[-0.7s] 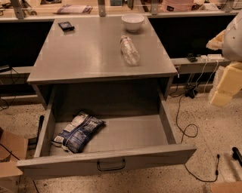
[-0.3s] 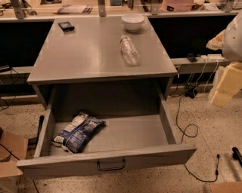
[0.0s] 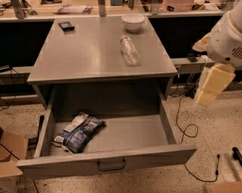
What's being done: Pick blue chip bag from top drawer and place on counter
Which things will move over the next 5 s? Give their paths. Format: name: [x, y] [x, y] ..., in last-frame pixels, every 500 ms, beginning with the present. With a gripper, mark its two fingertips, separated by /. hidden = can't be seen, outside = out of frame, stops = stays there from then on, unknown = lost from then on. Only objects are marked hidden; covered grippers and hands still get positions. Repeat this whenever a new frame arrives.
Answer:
robot gripper: [193, 48]/[199, 107] [163, 54]/[168, 108] [145, 58]/[150, 109] [134, 66]/[138, 113] [117, 82]/[122, 125] [99, 97]/[105, 137] [88, 107]/[90, 146] [86, 111]/[85, 147] [87, 113]/[84, 147] [88, 116]/[84, 142] [87, 121]/[85, 132]

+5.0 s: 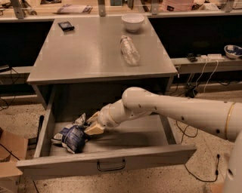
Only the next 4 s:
blue chip bag: [75, 135] [78, 122] [81, 109] [83, 90] [81, 59] [72, 50] [70, 53] [69, 57] [69, 58]
robot gripper: [87, 121]/[85, 132] [92, 108]/[90, 118] [96, 95]/[94, 105] [98, 76]/[97, 86] [96, 43]/[94, 54] [87, 34]/[84, 45] [83, 38]/[81, 48] [82, 43]/[80, 54] [84, 44]/[83, 64]

